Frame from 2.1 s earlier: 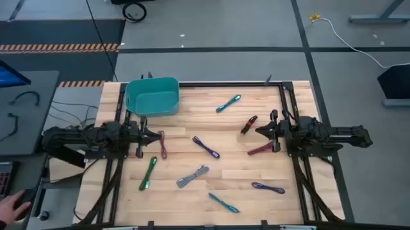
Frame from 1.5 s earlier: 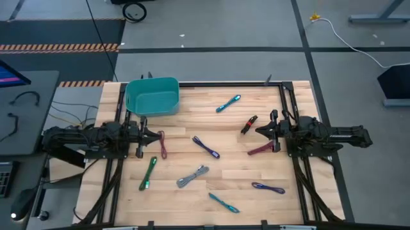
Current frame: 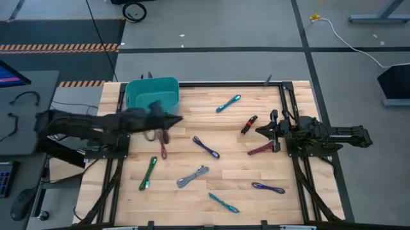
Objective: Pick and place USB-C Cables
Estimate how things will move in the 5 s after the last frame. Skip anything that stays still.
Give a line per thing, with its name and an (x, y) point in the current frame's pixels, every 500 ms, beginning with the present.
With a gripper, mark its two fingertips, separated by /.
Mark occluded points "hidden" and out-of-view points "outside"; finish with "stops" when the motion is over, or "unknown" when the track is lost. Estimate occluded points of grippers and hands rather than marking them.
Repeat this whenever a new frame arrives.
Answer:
navy blue cable: (206, 147) (206, 147) (206, 147) (189, 124) (171, 101) (162, 97) stops
robot's left gripper: (184, 118)/(184, 118) (207, 141)/(206, 144) (206, 145)/(204, 150) (202, 135)/(202, 136) (169, 93)/(170, 93) (163, 98)/(164, 98) (161, 97)/(165, 97) (168, 90)/(173, 90) (178, 115)/(179, 119) (186, 162)/(187, 167) (195, 172)/(197, 179)

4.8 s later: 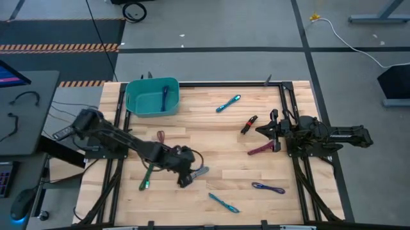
gray cable: (193, 176) (192, 177) (189, 166) (171, 120) (159, 95) (157, 97) (156, 100) stops
robot's left gripper: (191, 167)/(193, 172) (193, 173)/(195, 180) (193, 169)/(194, 169) (174, 115)/(175, 115) (156, 88)/(157, 88) (157, 96)/(158, 97) (154, 94)/(159, 97) (164, 92)/(171, 95) (166, 131)/(171, 134) (143, 162)/(151, 165) (145, 172)/(153, 173)

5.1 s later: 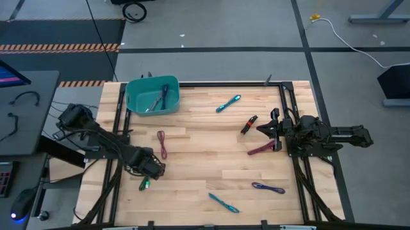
green cable: (148, 174) (151, 174) (159, 134) (150, 87) (146, 97) (145, 100) (147, 101) (147, 102) hidden hidden hidden
robot's left gripper: (146, 171)/(153, 173) (153, 171)/(154, 171) (165, 133)/(166, 133) (152, 81)/(152, 82) (146, 93)/(146, 93) (144, 96)/(145, 96) (143, 93)/(149, 94) (171, 82)/(175, 85) (182, 96)/(187, 100) stops
robot's right gripper: (256, 128)/(256, 127) (256, 128)/(256, 127) (256, 128)/(256, 127) (256, 128)/(256, 127) (256, 128)/(256, 127) (256, 128)/(256, 127) (256, 128)/(256, 127) (256, 127)/(256, 126) (276, 106)/(275, 105) (264, 135)/(264, 135) (271, 180)/(271, 180)

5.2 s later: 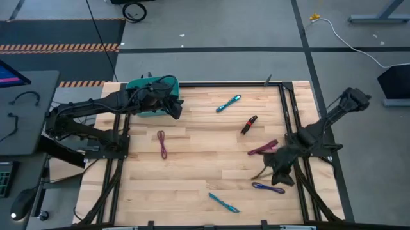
navy blue cable: (268, 188) (268, 188) (268, 188) (252, 168) (213, 120) (190, 103) (185, 103) (171, 97) (150, 90) (145, 98) (144, 100)
robot's left gripper: (179, 97)/(183, 101) (178, 98)/(183, 102) (179, 99)/(183, 102) (178, 121)/(182, 125) (192, 125)/(192, 131) (192, 111)/(193, 120) (191, 111)/(192, 111) (178, 104)/(179, 105) (148, 100)/(148, 100) (143, 105)/(144, 105) (138, 97)/(146, 98)
robot's right gripper: (273, 186)/(273, 184) (268, 188)/(266, 180) (265, 189)/(264, 184) (252, 175)/(252, 174) (211, 118)/(211, 118) (188, 100)/(188, 100) (182, 101)/(182, 100) (187, 103)/(188, 99) (200, 102)/(202, 98) (212, 114)/(213, 109) (222, 122)/(222, 116)

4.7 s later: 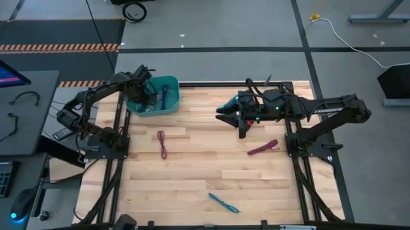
maroon cable: (162, 144) (162, 144) (162, 144) (162, 144) (162, 144) (163, 144) (173, 140) (173, 113) (168, 96) stops
robot's left gripper: (141, 103)/(146, 104) (142, 90)/(149, 92) (156, 111)/(162, 113) (157, 139)/(163, 139) (155, 141)/(162, 140) (162, 140)/(167, 140) (178, 142)/(179, 142) (177, 102)/(178, 102) (170, 90)/(171, 90) (165, 92)/(168, 93) (170, 93)/(175, 95)
robot's right gripper: (216, 117)/(217, 112) (226, 130)/(226, 124) (222, 144)/(222, 140) (224, 144)/(224, 141) (224, 141)/(223, 139) (223, 139)/(222, 137) (230, 131)/(231, 130) (240, 111)/(240, 110) (241, 111)/(241, 110) (238, 115)/(238, 115) (247, 129)/(247, 129)

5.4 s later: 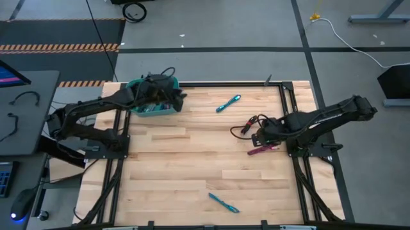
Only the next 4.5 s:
maroon cable: (263, 148) (263, 148) (264, 148) (244, 138) (225, 110) (215, 99) (214, 99) (213, 100) (213, 101) (187, 88)
black cable with red strap: (249, 125) (249, 125) (249, 125) (243, 123) (236, 123) stops
robot's left gripper: (183, 91)/(187, 95) (188, 101)/(191, 105) (188, 101)/(191, 106) (188, 106)/(191, 110) (199, 113)/(200, 118) (202, 105)/(204, 115) (210, 105)/(213, 113) (215, 108)/(215, 111) (215, 110)/(215, 111) (195, 95)/(196, 97)
robot's right gripper: (262, 143)/(266, 143) (262, 144)/(272, 148) (262, 147)/(269, 150) (246, 143)/(247, 143) (222, 110)/(222, 110) (213, 100)/(213, 99) (212, 100)/(212, 99) (211, 101)/(212, 101) (211, 103)/(212, 101) (220, 93)/(223, 87)

